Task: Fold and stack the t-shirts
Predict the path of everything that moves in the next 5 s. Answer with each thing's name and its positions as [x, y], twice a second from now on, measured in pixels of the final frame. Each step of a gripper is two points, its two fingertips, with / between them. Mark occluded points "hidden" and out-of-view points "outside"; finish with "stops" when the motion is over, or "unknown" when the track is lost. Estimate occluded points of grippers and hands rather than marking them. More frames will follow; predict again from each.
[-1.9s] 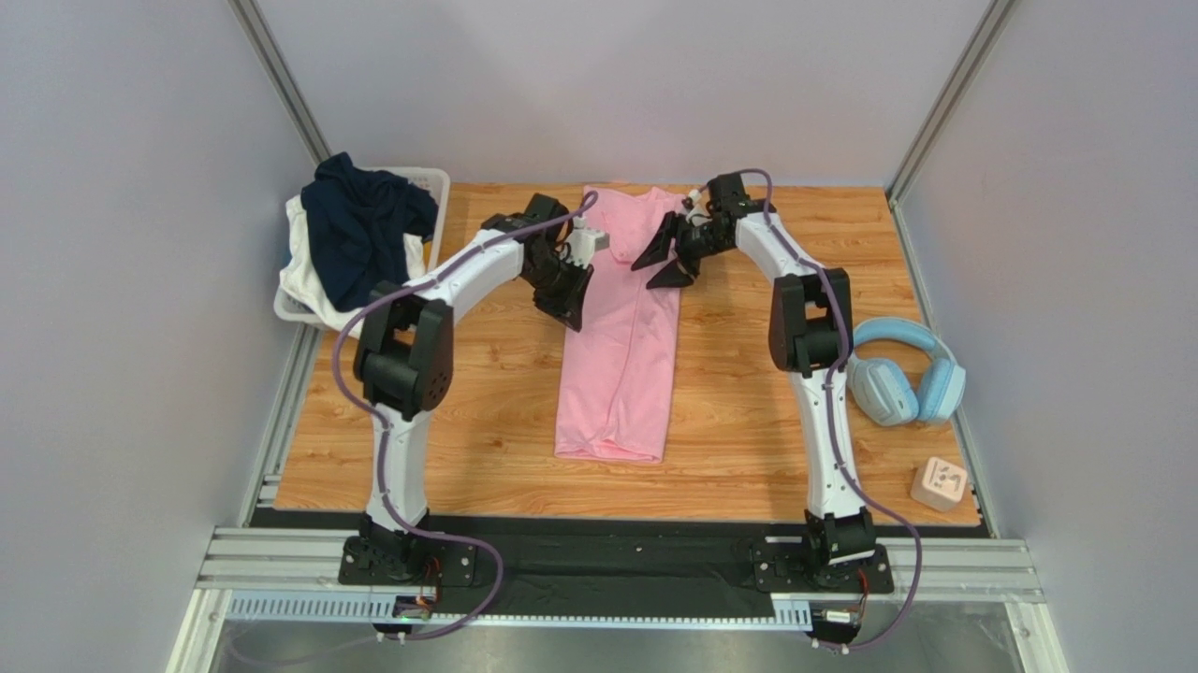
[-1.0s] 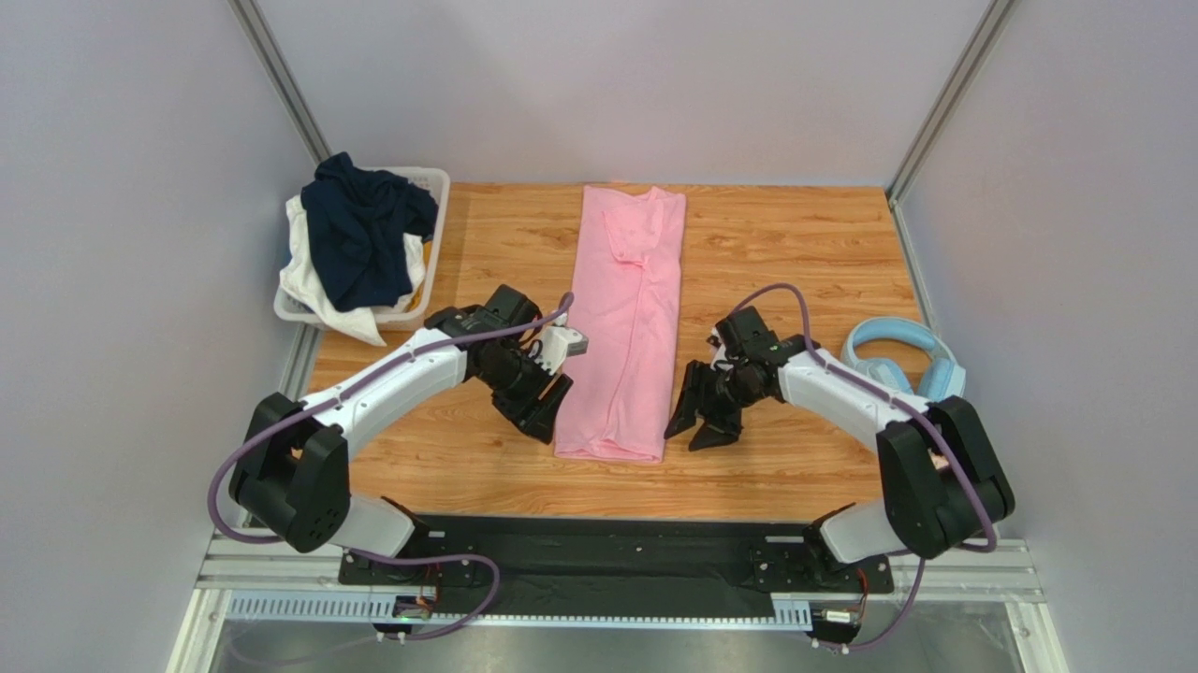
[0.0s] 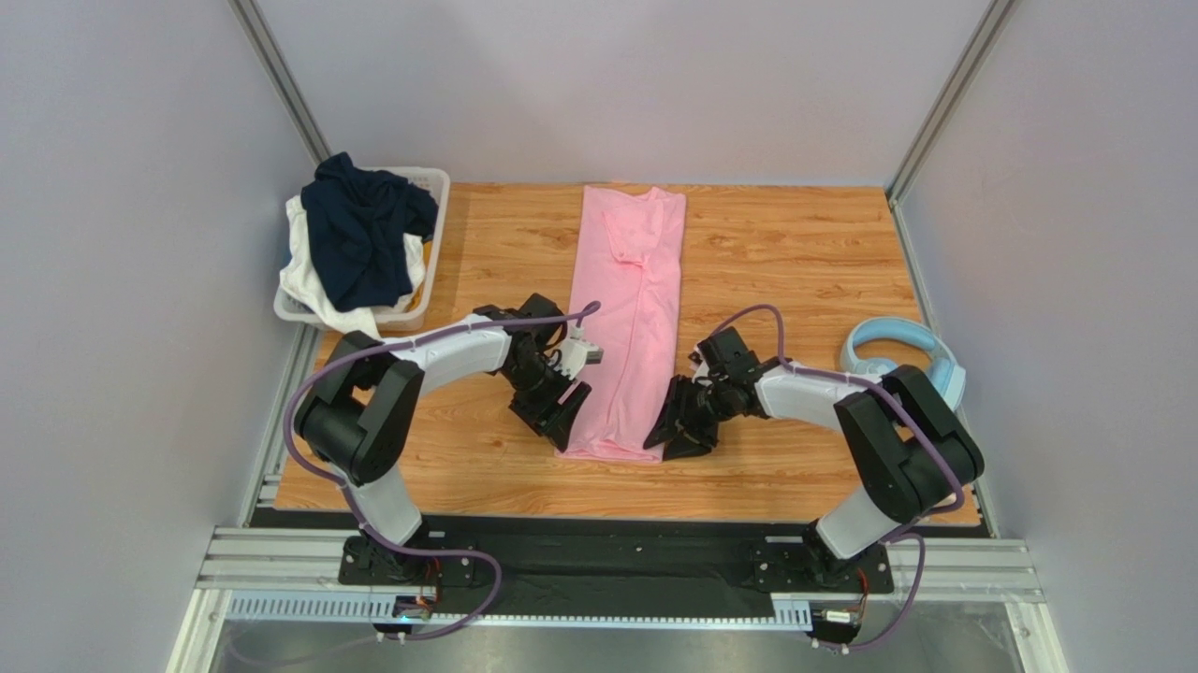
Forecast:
robot's left gripper: [545, 434]/[566, 449] [548, 433]/[573, 450] [554, 441]/[572, 452] [558, 447]/[567, 453] [558, 451]/[558, 451] [556, 449]/[556, 449] [550, 466]/[550, 466] [562, 420]/[562, 420] [560, 357]/[560, 357] [575, 328]/[575, 328] [575, 318]/[575, 318]
robot's right gripper: [644, 447]/[660, 457] [639, 449]/[653, 458] [640, 450]/[653, 458] [641, 452]/[650, 458] [648, 455]/[648, 455] [649, 462]/[649, 462] [658, 474]/[658, 474] [651, 426]/[651, 426] [649, 387]/[649, 387] [645, 336]/[645, 336] [652, 335]/[652, 335]

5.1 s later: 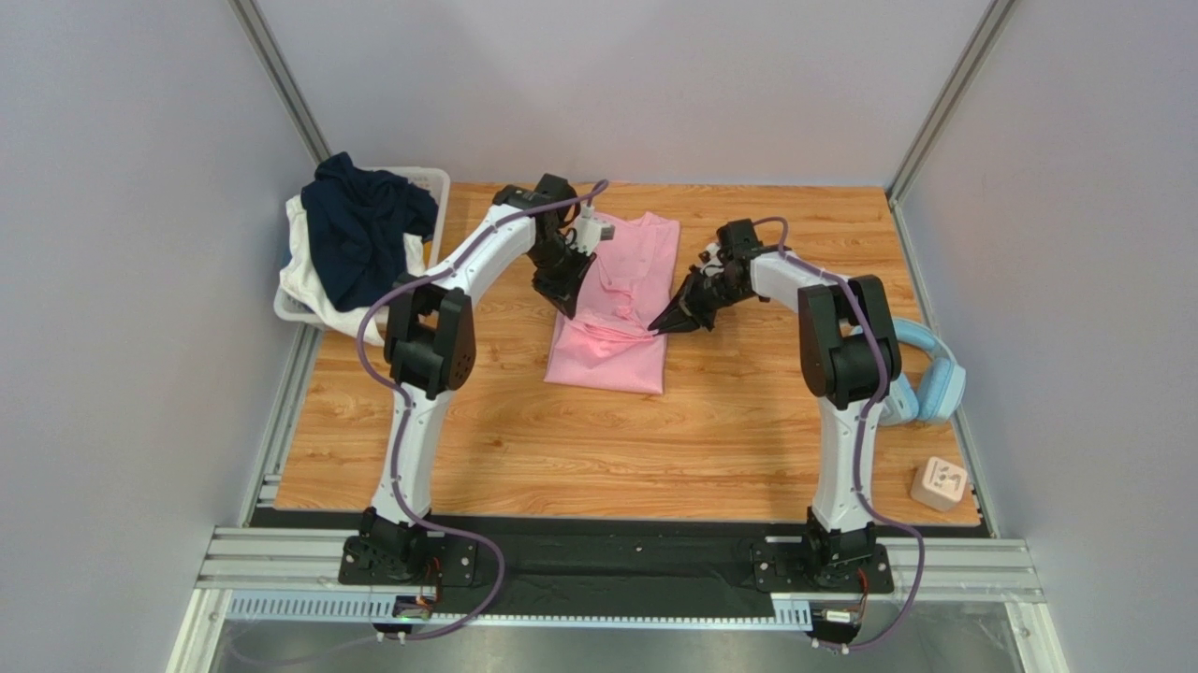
robot's left gripper: [573, 316]/[573, 316] [562, 299]/[564, 300] [551, 270]/[571, 274] [565, 343]/[579, 352] [566, 331]/[578, 340] [561, 333]/[573, 341] [560, 326]/[571, 334] [553, 316]/[564, 325] [513, 278]/[528, 290] [502, 286]/[517, 296] [503, 288]/[518, 297]
robot's right gripper: [653, 330]/[653, 330] [640, 302]/[652, 323] [657, 271]/[674, 296] [631, 302]/[645, 306] [615, 336]/[628, 337] [609, 328]/[623, 330] [612, 298]/[625, 300] [638, 267]/[650, 271] [585, 265]/[600, 267] [569, 329]/[583, 331] [595, 293]/[608, 298]

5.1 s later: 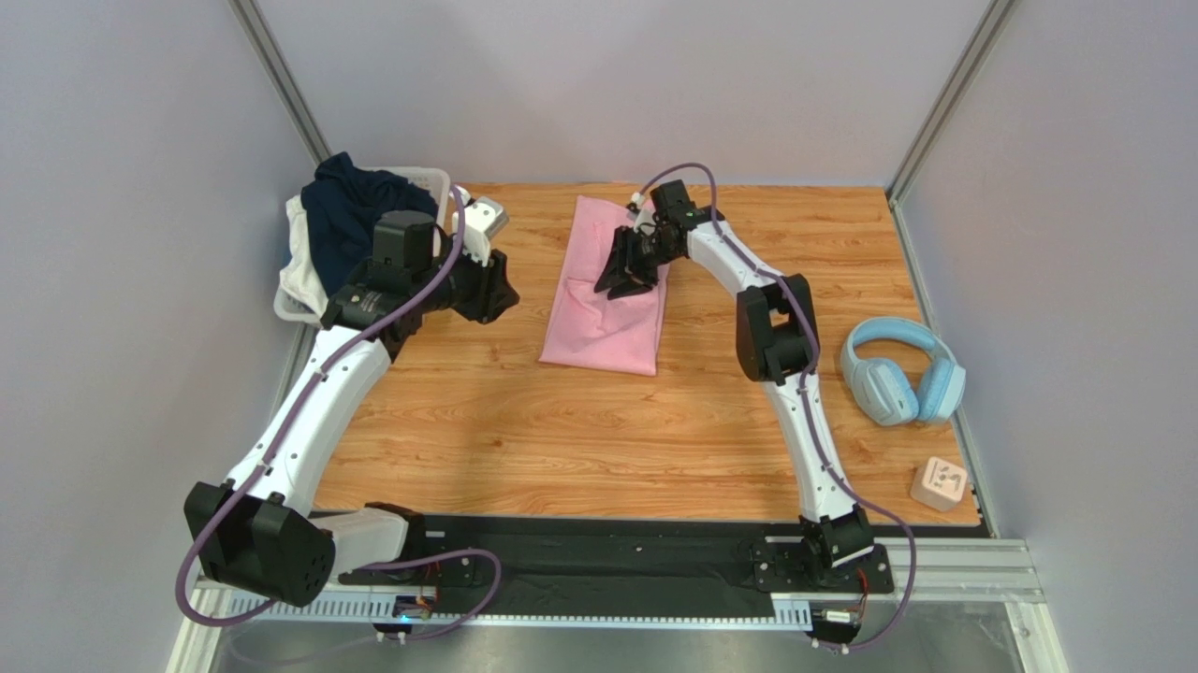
robot's left gripper: [503, 288]/[518, 297] [502, 293]/[517, 303] [499, 293]/[514, 302] [496, 296]/[511, 305] [506, 304]/[521, 313] [558, 319]/[571, 328] [574, 303]/[586, 310] [585, 324]/[597, 331] [565, 318]/[577, 326] [564, 332]/[575, 339] [565, 331]/[576, 338]
robot's right gripper: [598, 292]/[610, 298] [606, 283]/[615, 296] [541, 264]/[549, 275] [560, 283]/[568, 294] [579, 276]/[588, 287] [617, 310]/[624, 320] [624, 315]/[636, 329] [616, 353]/[627, 366] [618, 358]/[628, 370] [612, 346]/[622, 358] [618, 345]/[629, 359]

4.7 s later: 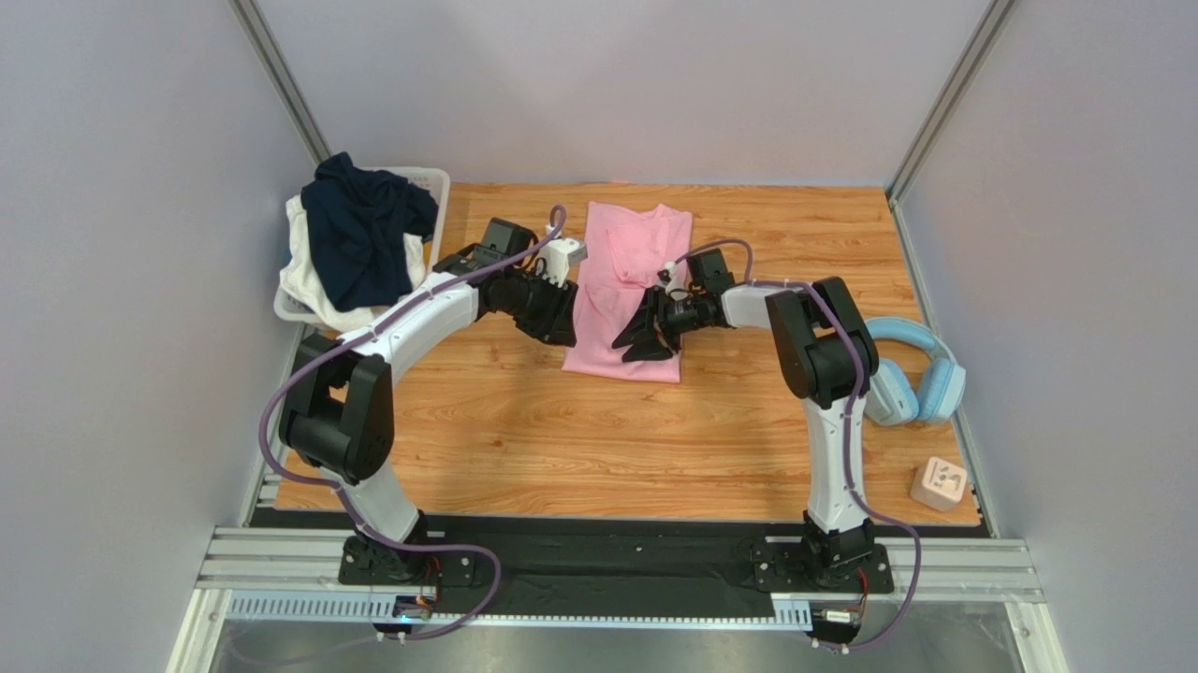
pink t-shirt: [629, 293] [635, 297] [635, 297] [631, 299] [628, 326] stops
robot's left gripper: [564, 336]/[576, 343] [565, 329]/[577, 337] [580, 354]/[591, 363] [585, 367]/[596, 374] [579, 372]/[590, 380] [556, 409]/[567, 418] [553, 422]/[566, 430] [552, 420]/[571, 428] [557, 416]/[576, 424] [563, 417]/[581, 425] [570, 421]/[584, 428]
robot's right gripper: [613, 346]/[622, 358] [622, 341]/[633, 354] [626, 367]/[636, 380] [627, 371]/[636, 382] [626, 410]/[635, 420] [628, 374]/[640, 386] [669, 420]/[683, 432] [680, 418]/[693, 431] [677, 421]/[690, 434] [673, 417]/[685, 429] [672, 415]/[682, 426]

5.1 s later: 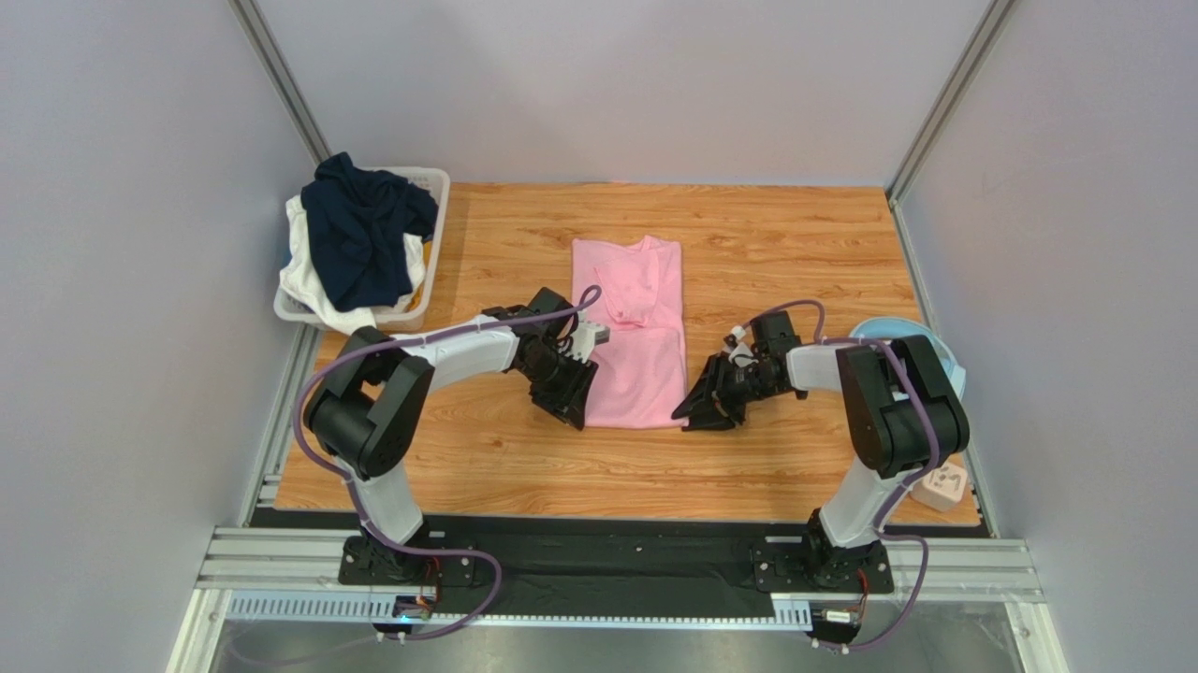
pink t-shirt: [629, 333] [627, 335] [629, 342] [623, 374] [622, 377] [623, 360] [623, 334] [625, 321] [620, 372] [620, 397] [616, 390]
robot's left gripper: [571, 422]/[583, 428] [574, 425]/[576, 426] [573, 414]/[573, 414] [556, 442]/[556, 442] [553, 447]/[553, 447] [565, 380]/[565, 380] [565, 331]/[565, 331] [562, 340]/[562, 340] [554, 390]/[554, 390] [552, 416]/[552, 416] [552, 381]/[552, 381]
robot's right gripper: [672, 415]/[681, 425] [676, 421]/[678, 423] [669, 426]/[669, 426] [678, 458]/[678, 458] [678, 441]/[678, 441] [665, 383]/[665, 383] [670, 357]/[670, 357] [673, 347]/[673, 347] [690, 392]/[690, 392] [683, 390]/[683, 390] [664, 347]/[664, 347]

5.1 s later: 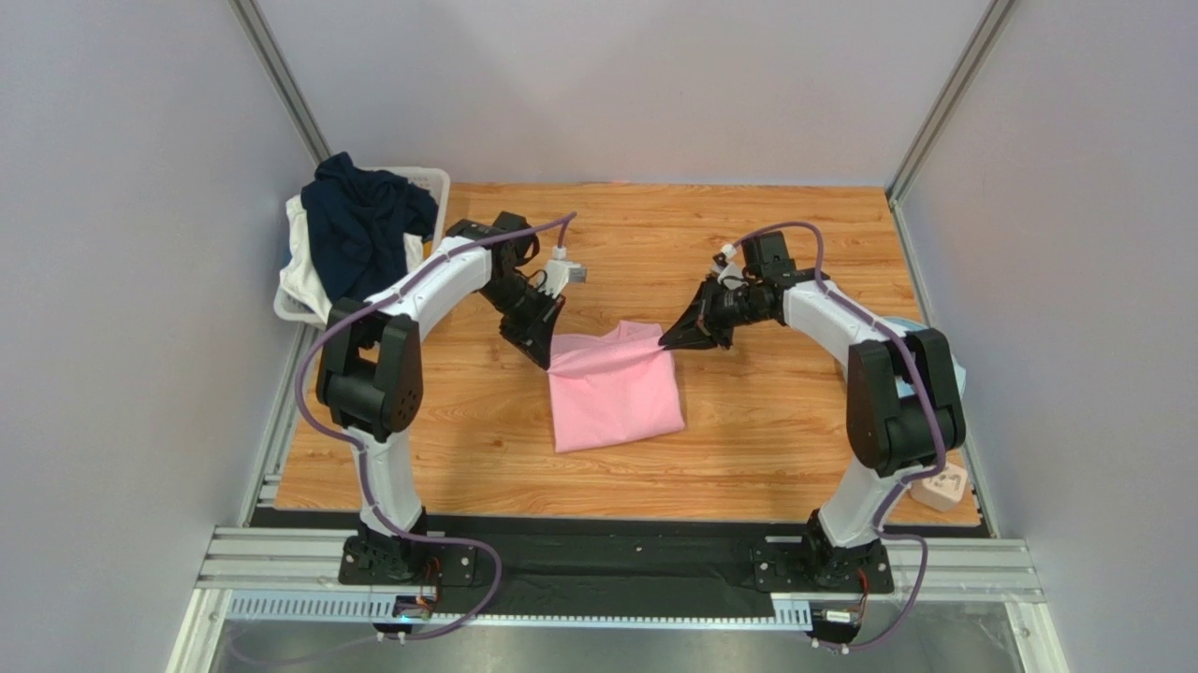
pink t-shirt: [614, 387] [614, 370] [614, 367] [614, 366] [608, 355] [606, 350] [608, 348] [608, 342] [609, 344] [614, 353] [614, 353]
robot's left gripper: [548, 367]/[548, 367] [556, 344]/[562, 346] [525, 310]/[537, 315] [494, 290]/[507, 296] [478, 298]/[490, 301] [477, 304]/[489, 308] [475, 314]/[486, 317] stops
robot's right gripper: [663, 343]/[663, 343] [653, 334]/[653, 334] [654, 304]/[674, 327] [619, 288]/[639, 304] [592, 323]/[609, 341] [565, 308]/[582, 325] [535, 330]/[551, 344] [561, 302]/[577, 319] [597, 327]/[611, 345] [607, 325]/[625, 342] [610, 363]/[628, 379]

